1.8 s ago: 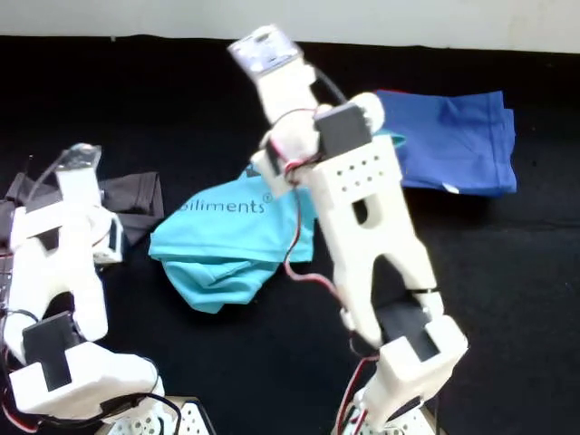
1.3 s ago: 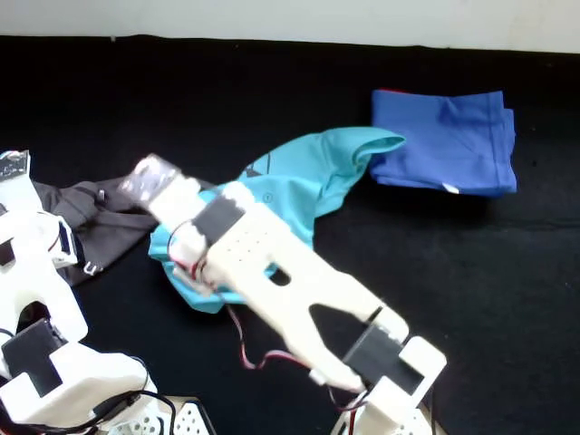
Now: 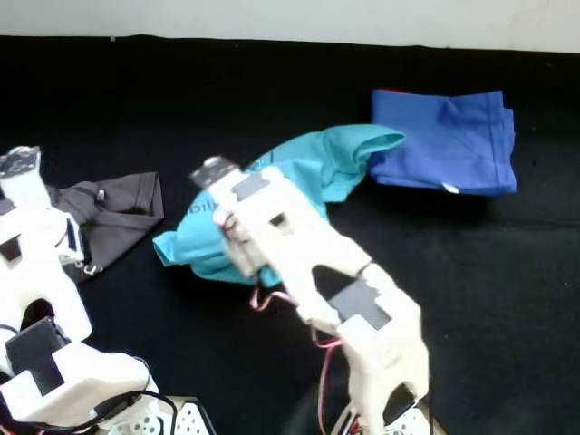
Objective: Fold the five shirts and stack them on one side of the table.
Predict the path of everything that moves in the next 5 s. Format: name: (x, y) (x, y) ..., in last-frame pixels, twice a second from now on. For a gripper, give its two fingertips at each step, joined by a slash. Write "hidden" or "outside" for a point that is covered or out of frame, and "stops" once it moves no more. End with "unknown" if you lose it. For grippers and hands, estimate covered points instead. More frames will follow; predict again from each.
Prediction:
teal shirt: (274, 205) (277, 204) (314, 208) (343, 210) (356, 206) (361, 205) (348, 206) (336, 207) (312, 205) (286, 203) (270, 201)
left gripper: (74, 252)/(63, 252) (130, 247)/(119, 244) (177, 258)/(163, 250) (217, 263)/(196, 250) (292, 244)/(266, 228) (321, 266)/(300, 247) (294, 252)/(281, 239) (268, 238)/(261, 232) (223, 233)/(217, 229) (173, 230)/(167, 227) (159, 234)/(152, 230)
right gripper: (256, 261)/(262, 255) (299, 226)/(306, 221) (341, 177)/(349, 173) (375, 134)/(384, 130) (435, 167)/(444, 165) (453, 172)/(462, 171) (435, 177)/(444, 176) (417, 182)/(425, 180) (393, 188)/(401, 186) (368, 194)/(376, 191) (353, 195)/(361, 192)

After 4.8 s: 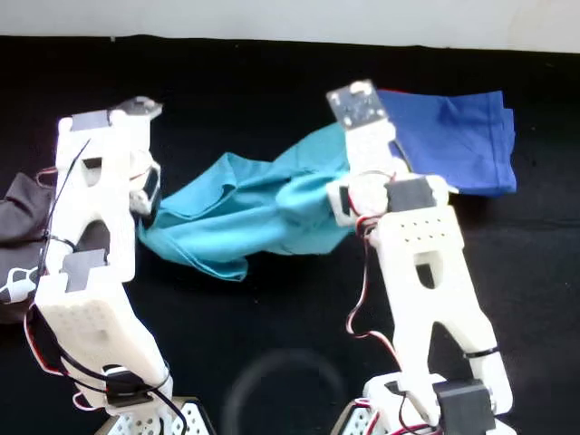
teal shirt: (270, 201) (269, 201) (267, 201) (267, 201) (270, 199) (269, 202) (266, 225) (270, 237) (270, 237) (270, 230) (269, 224)
left gripper: (143, 228)/(137, 226) (182, 242)/(175, 238) (222, 255)/(214, 250) (246, 260)/(238, 254) (208, 232)/(201, 228) (163, 224)/(156, 221) (140, 253)/(133, 250) (139, 248)/(133, 246) (137, 248)/(131, 246) (131, 246)/(125, 244) (124, 244)/(118, 242)
right gripper: (353, 198)/(361, 195) (353, 191)/(362, 188) (354, 185)/(363, 182) (356, 180)/(364, 177) (360, 184)/(368, 181) (364, 220)/(372, 217) (338, 301)/(351, 294) (324, 292)/(351, 277) (339, 295)/(356, 285) (372, 280)/(380, 277) (383, 281)/(397, 275)

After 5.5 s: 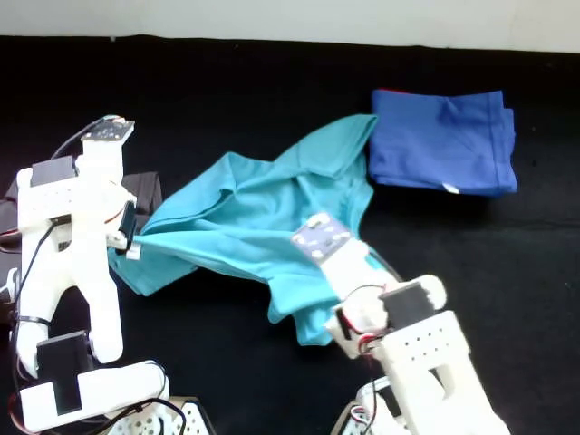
teal shirt: (269, 227) (269, 228) (269, 228) (269, 228) (276, 208) (291, 181) (293, 191) (289, 228) (305, 264) (311, 270) (301, 313)
left gripper: (124, 244)/(118, 242) (124, 244)/(118, 242) (126, 247)/(119, 245) (128, 253)/(122, 251) (138, 230)/(132, 228) (133, 184)/(126, 181) (103, 163)/(93, 161) (64, 177)/(52, 175) (45, 213)/(31, 209) (67, 203)/(54, 198) (43, 237)/(28, 231)
right gripper: (343, 319)/(371, 300) (320, 336)/(334, 323) (332, 328)/(342, 319) (370, 303)/(378, 298) (413, 238)/(423, 234) (472, 152)/(488, 148) (522, 109)/(539, 107) (555, 123)/(570, 123) (569, 195)/(578, 196) (578, 174)/(578, 177) (578, 248)/(578, 250)

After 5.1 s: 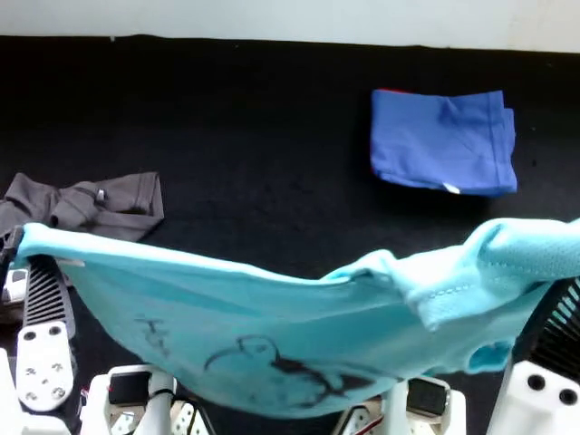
teal shirt: (299, 322) (280, 257) (268, 245) (268, 234) (268, 250) (271, 267) (274, 284) stops
dark gray shirt: (63, 234) (63, 234) (63, 234) (63, 234) (63, 234) (63, 234) (63, 234) (63, 234) (63, 234) (47, 231) (29, 232)
left gripper: (38, 244)/(23, 237) (82, 178)/(73, 175) (111, 141)/(103, 139) (121, 132)/(114, 130) (128, 177)/(122, 175) (130, 234)/(123, 230) (132, 290)/(125, 286) (117, 281)/(99, 272) (91, 249)/(62, 237) (41, 241)/(22, 239) (11, 243)/(0, 248)
right gripper: (578, 263)/(578, 265) (466, 113)/(481, 112) (389, 115)/(399, 113) (382, 107)/(391, 105) (381, 159)/(389, 156) (383, 229)/(391, 226) (385, 299)/(393, 295) (388, 299)/(407, 290) (390, 270)/(422, 256) (384, 266)/(419, 254) (379, 274)/(415, 263)

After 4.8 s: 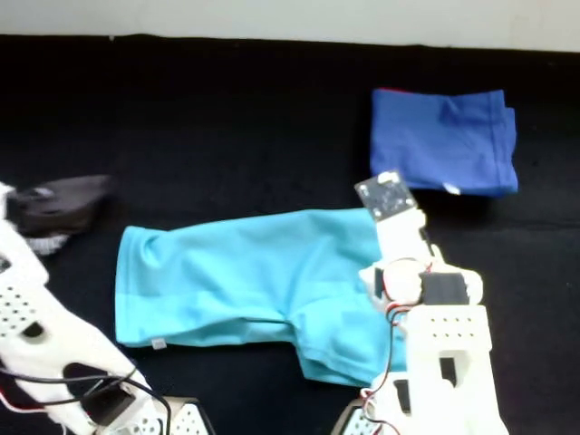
teal shirt: (275, 285) (275, 285) (275, 285) (275, 285) (275, 285) (275, 285) (275, 285) (275, 285) (271, 278) (268, 270) (253, 253)
dark gray shirt: (34, 228) (20, 237) stops
left gripper: (11, 243)/(0, 248) outside (23, 186)/(2, 192) (56, 201)/(36, 204) (90, 217)/(69, 217) (117, 228)/(96, 226) (140, 235)/(127, 232) (125, 226)/(107, 223) (127, 222)/(114, 219) (130, 217)/(121, 215) (122, 198)/(113, 197)
right gripper: (380, 274)/(415, 263) (379, 274)/(414, 263) (375, 251)/(407, 242) (376, 251)/(404, 243) (376, 252)/(401, 244) (378, 246)/(402, 238) (367, 252)/(392, 243) (374, 248)/(385, 244) (366, 236)/(375, 232) (358, 223)/(366, 220) (343, 199)/(353, 196)

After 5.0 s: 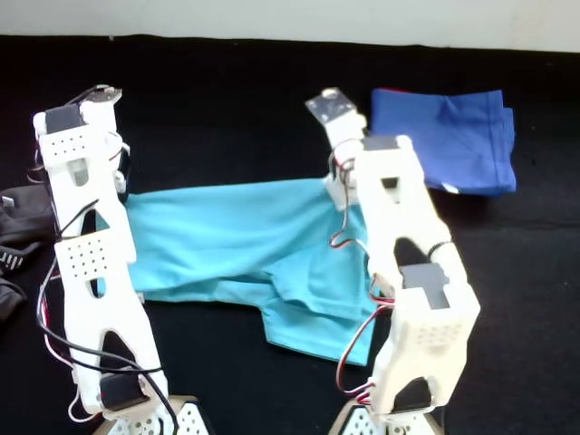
left gripper: (122, 198)/(113, 197) (125, 200)/(101, 194) (140, 265)/(115, 257) (140, 265)/(115, 258) (140, 266)/(115, 258) (140, 266)/(115, 258) (140, 266)/(115, 258) (137, 268)/(113, 261) (134, 272)/(109, 266) stops
right gripper: (343, 199)/(353, 196) (342, 218)/(369, 208) (330, 297)/(355, 285) (334, 306)/(360, 293) (346, 315)/(367, 303) (355, 318)/(367, 310) (368, 323)/(376, 318) (372, 329)/(384, 322) (367, 333)/(386, 322) (343, 336)/(363, 322) (288, 339)/(304, 320)

